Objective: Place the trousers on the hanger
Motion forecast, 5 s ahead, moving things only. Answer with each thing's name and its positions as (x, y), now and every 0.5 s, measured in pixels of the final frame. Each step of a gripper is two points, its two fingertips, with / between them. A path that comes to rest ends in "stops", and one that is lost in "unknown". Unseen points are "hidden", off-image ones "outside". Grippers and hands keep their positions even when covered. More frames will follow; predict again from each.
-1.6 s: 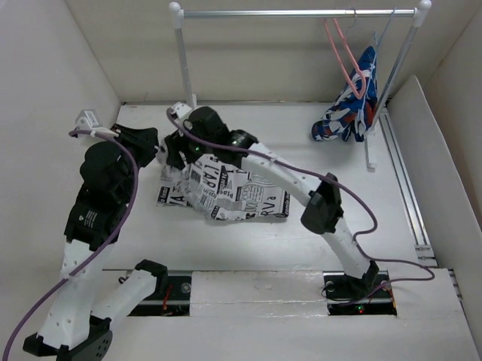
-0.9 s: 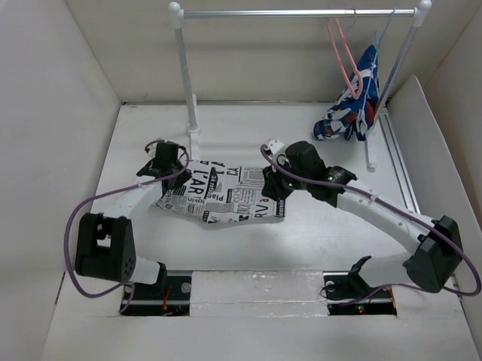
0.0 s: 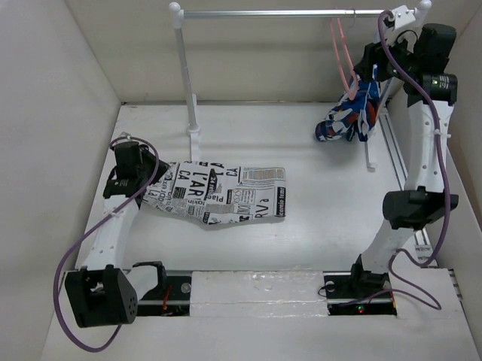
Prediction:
pink hanger: (346, 58) (341, 52) (342, 49) (342, 50) (335, 43) (333, 39) (337, 46) (332, 76) (321, 116) (319, 145) (314, 156)
robot's left gripper: (164, 168)/(168, 165) (168, 169)/(171, 166) (170, 169)/(173, 167) (171, 172)/(174, 169) (171, 172)/(174, 169) (186, 141)/(190, 138) (240, 115)/(251, 113) (285, 104)/(300, 103) (301, 120)/(314, 118) (314, 153)/(322, 151) (304, 178)/(306, 178)
robot's right gripper: (355, 66)/(374, 57) (343, 73)/(359, 67) (313, 61)/(334, 53) (297, 72)/(318, 71) (300, 73)/(310, 74) (322, 75)/(323, 75) (342, 76)/(343, 76) (347, 107)/(348, 107) (336, 147)/(336, 147) (325, 172)/(325, 172) (317, 189)/(337, 179)

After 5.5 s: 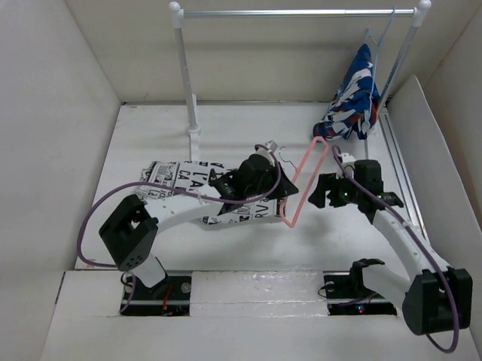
newspaper-print trousers: (214, 192) (214, 192) (214, 192) (214, 192) (214, 192) (214, 192) (214, 192) (214, 192) (216, 191) (234, 188) (257, 190)
pink hanger: (303, 180) (299, 182) (300, 184) (298, 183) (296, 184) (291, 190) (281, 198) (281, 197) (279, 195) (273, 193) (259, 192)
robot's left gripper: (296, 190)/(298, 189) (292, 191)/(294, 190) (294, 201)/(296, 201) (291, 212)/(300, 211) (289, 215)/(294, 214) (284, 219)/(286, 218) (280, 222)/(281, 221) (281, 219)/(282, 219) (278, 218)/(280, 217) (273, 214)/(275, 214) (255, 213)/(257, 213)
robot's right gripper: (308, 199)/(325, 196) (311, 186)/(326, 183) (302, 187)/(302, 187) (303, 183)/(303, 183) (301, 185)/(301, 185) (296, 186)/(307, 189) (288, 191)/(291, 190) (281, 195)/(287, 193) (280, 193)/(281, 193) (309, 180)/(309, 180) (333, 193)/(333, 193)

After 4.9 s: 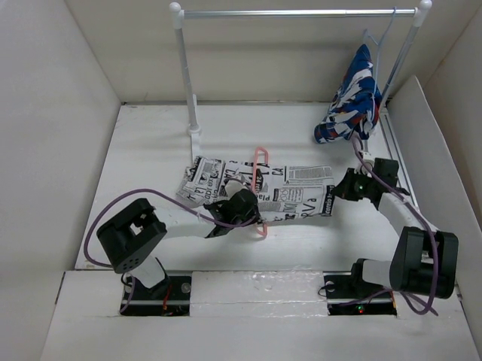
newspaper-print trousers: (257, 190) (257, 190) (260, 190) (263, 195) (280, 171) (284, 161) (293, 119) (295, 89) (293, 77) (304, 69) (307, 77)
pink hanger: (259, 192) (257, 192) (261, 190) (269, 178) (276, 157) (278, 148) (284, 96) (290, 67) (292, 56) (303, 43) (311, 48)
robot's left gripper: (257, 214)/(259, 213) (251, 212)/(253, 212) (258, 208)/(260, 208) (264, 199)/(266, 199) (270, 181)/(272, 181) (272, 177)/(274, 178) (265, 148)/(282, 149) (234, 156)/(249, 154) (238, 176)/(252, 175) stops
robot's right gripper: (333, 191)/(333, 191) (333, 195)/(333, 195) (333, 196)/(334, 196) (309, 183)/(322, 179) (270, 166)/(279, 162) (257, 161)/(260, 161) (265, 112)/(266, 113) (269, 72)/(269, 73) (268, 60)/(268, 62) (289, 37)/(289, 39) (292, 48)/(292, 49)

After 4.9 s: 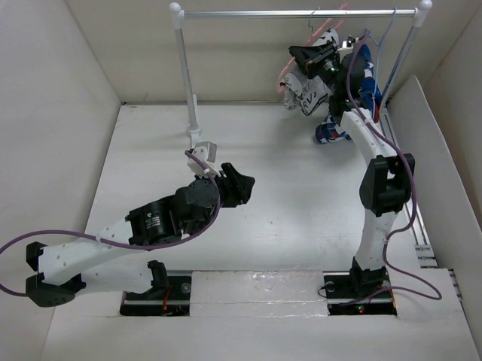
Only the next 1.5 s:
newspaper-print trousers: (309, 75) (298, 88) (305, 81) (302, 83)
pink hanger: (312, 47) (304, 54) stops
robot's left gripper: (239, 179)/(253, 178) (235, 176)/(254, 174) (215, 160)/(246, 153) (208, 178)/(237, 172)
robot's right gripper: (292, 47)/(292, 49) (304, 40)/(309, 52) (326, 62)/(340, 67) (326, 181)/(349, 175)

